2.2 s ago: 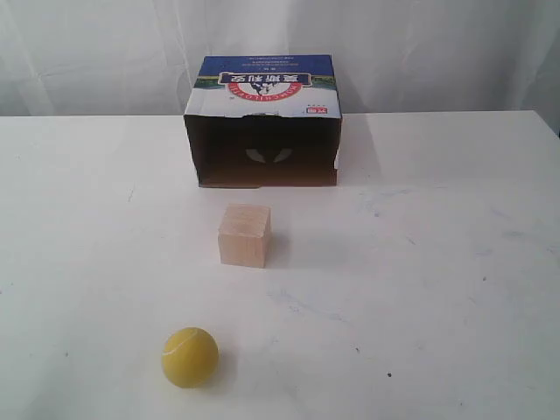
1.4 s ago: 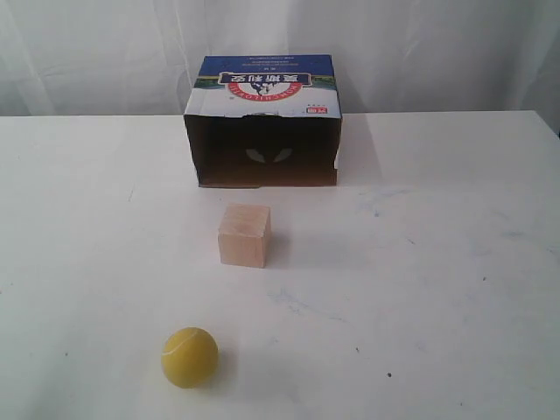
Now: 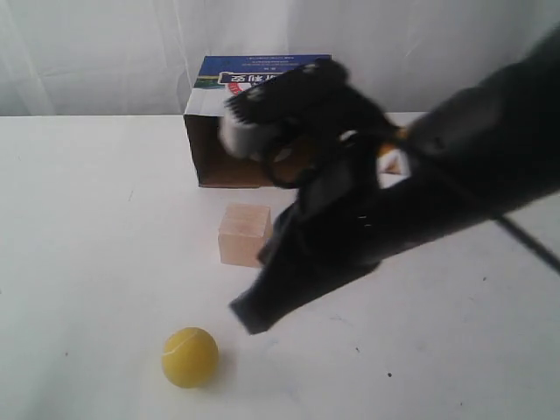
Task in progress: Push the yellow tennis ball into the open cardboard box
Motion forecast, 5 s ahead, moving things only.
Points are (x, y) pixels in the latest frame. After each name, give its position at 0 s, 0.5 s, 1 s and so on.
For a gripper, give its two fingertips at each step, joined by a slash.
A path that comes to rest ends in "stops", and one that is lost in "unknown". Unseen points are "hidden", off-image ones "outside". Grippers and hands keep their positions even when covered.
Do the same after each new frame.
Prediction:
yellow tennis ball: (190, 357) (190, 357) (190, 357) (190, 357) (190, 358) (205, 359) (245, 367) (290, 378) (333, 387) (367, 400) hidden
robot's right gripper: (260, 265)/(260, 265) (223, 263)/(223, 263) (208, 305)/(208, 305) (168, 352)/(168, 352) (170, 363)/(170, 363) (185, 369)/(185, 369) (257, 356)/(257, 356) (241, 328)/(241, 328) (287, 375)/(287, 375) (366, 382)/(366, 382) outside

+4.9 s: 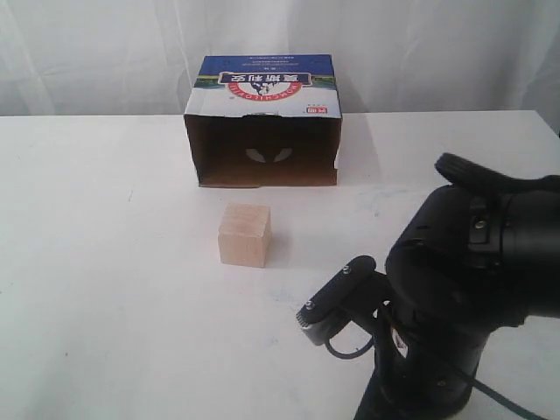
yellow tennis ball: hidden (400, 388) (396, 346) (388, 307) (365, 260) (327, 221) (285, 195) (239, 183) (191, 202) (150, 216) (110, 229)
robot's right gripper: outside (401, 382)/(401, 382) (382, 263)/(382, 263) (421, 320)/(421, 320) (378, 256)/(378, 256) (337, 110)/(337, 110) (343, 192)/(343, 192) (326, 188)/(326, 188) (174, 163)/(174, 163) (80, 206)/(80, 206) (83, 221)/(83, 221)

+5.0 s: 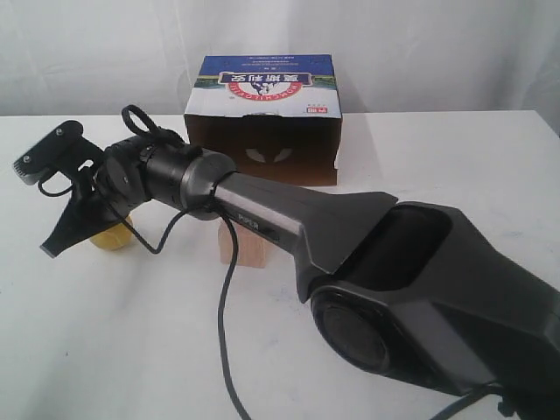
yellow tennis ball: (110, 229) (133, 226) (167, 221) (201, 215) (253, 180) hidden hidden (247, 121) (232, 126) (239, 128) (256, 123)
robot's right gripper: (83, 221)/(83, 221) (114, 217)/(114, 217) (164, 190)/(164, 190) (154, 205)/(154, 205) (235, 130)/(235, 130) (218, 143)/(218, 143) (200, 196)/(200, 196) (247, 224)/(247, 224) (340, 241)/(340, 241) (410, 331)/(410, 331) (473, 354)/(473, 354)

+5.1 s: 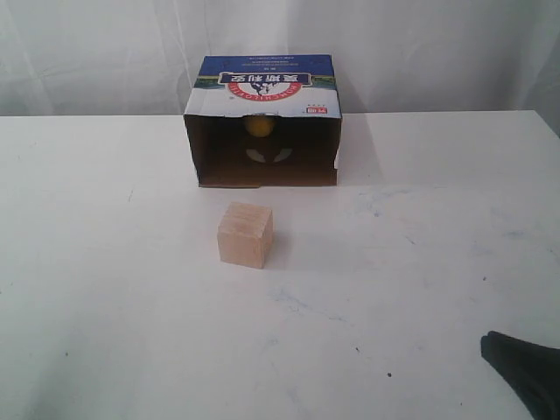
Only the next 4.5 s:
yellow tennis ball: (259, 123) (252, 116) (244, 115) (246, 120) (247, 123) (243, 124) (236, 123) (234, 124) (233, 129) (233, 132)
robot's right gripper: (489, 349)/(489, 349) outside outside outside outside outside outside stops

